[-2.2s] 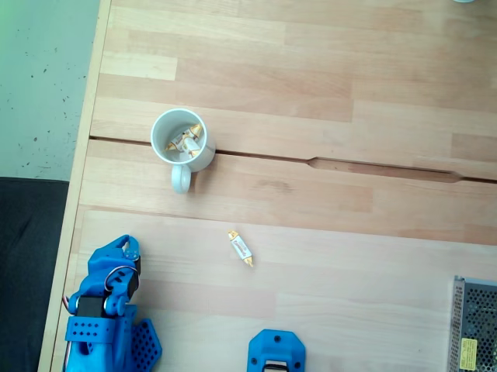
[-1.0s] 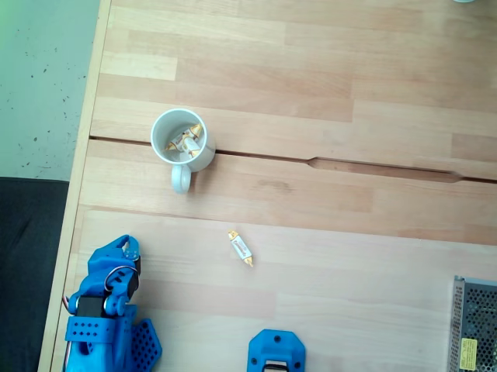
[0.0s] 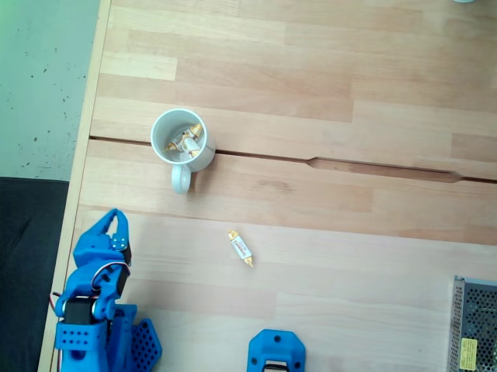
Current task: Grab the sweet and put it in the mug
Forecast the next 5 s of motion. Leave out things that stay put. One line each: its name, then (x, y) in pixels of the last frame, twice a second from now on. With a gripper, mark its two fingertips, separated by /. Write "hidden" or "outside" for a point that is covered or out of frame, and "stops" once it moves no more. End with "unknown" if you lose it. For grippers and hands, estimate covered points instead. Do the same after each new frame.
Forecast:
blue robot gripper: (114, 209)/(120, 211) (138, 216)/(143, 218) (163, 224)/(167, 226) (183, 235)/(188, 238) (198, 253)/(203, 256) (209, 258)/(214, 262) (223, 251)/(229, 255) (228, 237)/(235, 239) (221, 224)/(230, 223) (220, 226)/(230, 224) (223, 240)/(235, 238)

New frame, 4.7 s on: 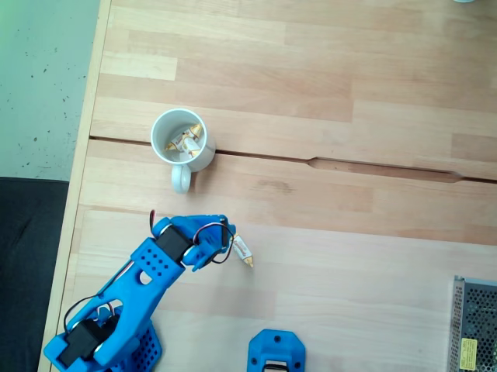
blue robot gripper: (221, 231)/(232, 229) (224, 246)/(237, 244) (231, 253)/(247, 250) (236, 252)/(254, 248) (238, 251)/(258, 246) (239, 250)/(259, 246) (239, 250)/(259, 246) (246, 248)/(266, 242) stops

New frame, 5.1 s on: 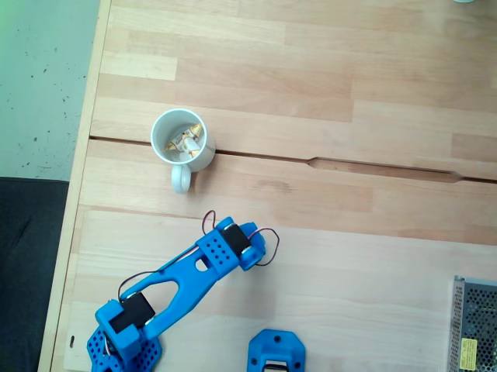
white and gold wrapped sweet: hidden hidden hidden (221, 241) (178, 201) (164, 169) (156, 145) (166, 147) (171, 141) (176, 136) (181, 133)
blue robot gripper: (245, 247)/(262, 242) (245, 247)/(254, 244) (242, 248)/(251, 245) (217, 243)/(228, 240) (175, 205)/(186, 202) (162, 174)/(173, 170) (153, 149)/(165, 145) (163, 151)/(175, 148) (167, 144)/(180, 141) (165, 142)/(178, 138) (162, 140)/(175, 137)

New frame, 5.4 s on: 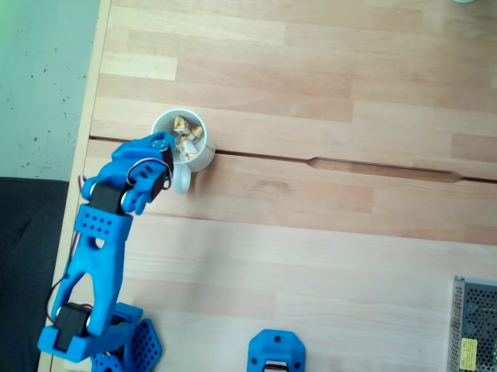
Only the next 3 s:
blue robot gripper: (159, 139)/(172, 136) (153, 176)/(163, 175) (146, 213)/(154, 213) (140, 241)/(146, 243) (139, 233)/(145, 235) stops

